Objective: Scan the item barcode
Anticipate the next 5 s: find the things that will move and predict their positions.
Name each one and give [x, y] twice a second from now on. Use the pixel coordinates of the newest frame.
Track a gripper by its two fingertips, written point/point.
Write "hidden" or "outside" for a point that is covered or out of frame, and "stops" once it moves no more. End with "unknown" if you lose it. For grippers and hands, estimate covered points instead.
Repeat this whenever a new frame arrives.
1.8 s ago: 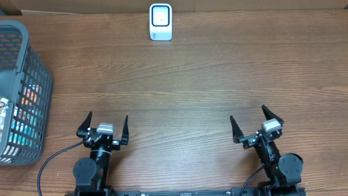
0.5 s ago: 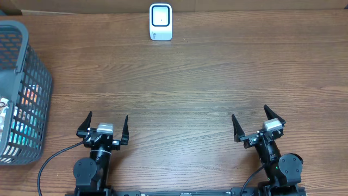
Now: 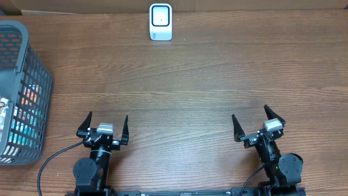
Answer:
teal tissue pack: [18, 132] [18, 132] [18, 132] [18, 132] [18, 132] [18, 132] [18, 132] [18, 132] [18, 132] [18, 132] [8, 123]
robot's left gripper: [92, 113]/[123, 117] [92, 113]/[123, 117] [91, 113]/[122, 117] [94, 111]/[126, 118] [105, 82]/[135, 90] [106, 72]/[130, 67] outside outside outside/[8, 119] outside/[9, 117] [7, 126]/[8, 126]

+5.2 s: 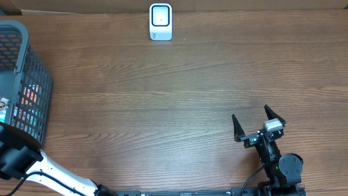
teal tissue pack: [2, 116] [16, 59] [118, 53] [176, 89] [181, 95] stops
robot's left gripper: outside [9, 40]/[9, 40] [124, 41]/[124, 41] [180, 80]/[181, 80] [152, 62]/[171, 62] outside outside outside/[1, 72] [11, 91]/[24, 79] [24, 96]/[31, 91] [26, 93]/[26, 93]

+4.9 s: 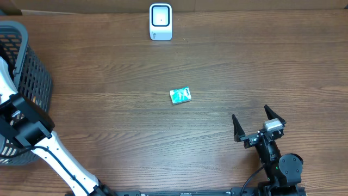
orange tissue pack: [30, 97] hidden [71, 40] [159, 73] [165, 88] stops
robot's left gripper: [27, 95]/[28, 94] outside [79, 42]/[80, 42] [161, 74]/[161, 74] [162, 87]/[168, 87] [159, 91]/[168, 91] [107, 54]/[123, 48] outside outside/[6, 89] outside outside/[10, 116]

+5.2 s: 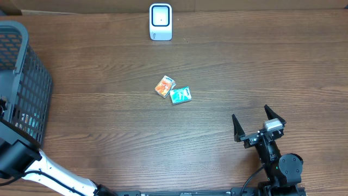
cream and brown snack pouch: [8, 125] [8, 125] [8, 125] [10, 123] [11, 122] [11, 124] [10, 125] [7, 127] [7, 127] [4, 111] [2, 79]
robot's left gripper: outside/[8, 118] [1, 128]/[1, 128] [3, 129]/[4, 129] outside outside/[5, 103] outside/[16, 112] outside/[19, 116] [3, 127]/[4, 126] [7, 129]/[7, 129] outside outside

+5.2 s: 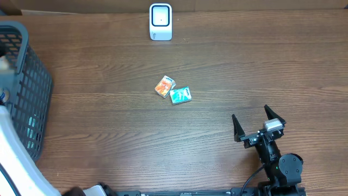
cream and brown snack pouch: [1, 64] [76, 67] [126, 96] [133, 107] stops
robot's left gripper: outside [92, 61]/[93, 61] [137, 88]/[137, 88] [138, 100]/[152, 91] [132, 56]/[141, 51] [34, 35]/[65, 17] outside outside outside outside outside

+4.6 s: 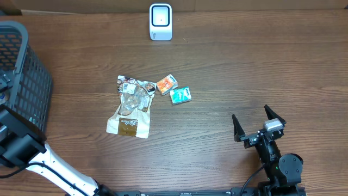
small jar with blue label: [2, 96] [2, 96] [2, 95] [3, 92] [1, 78] [4, 39] [83, 51] [154, 77] [163, 84] [193, 81] [201, 92]
robot's left gripper: outside outside outside outside outside outside [72, 53]/[89, 46] [152, 69]/[166, 70] [152, 78]/[166, 79] [187, 68]/[200, 71] [195, 85]/[207, 89]

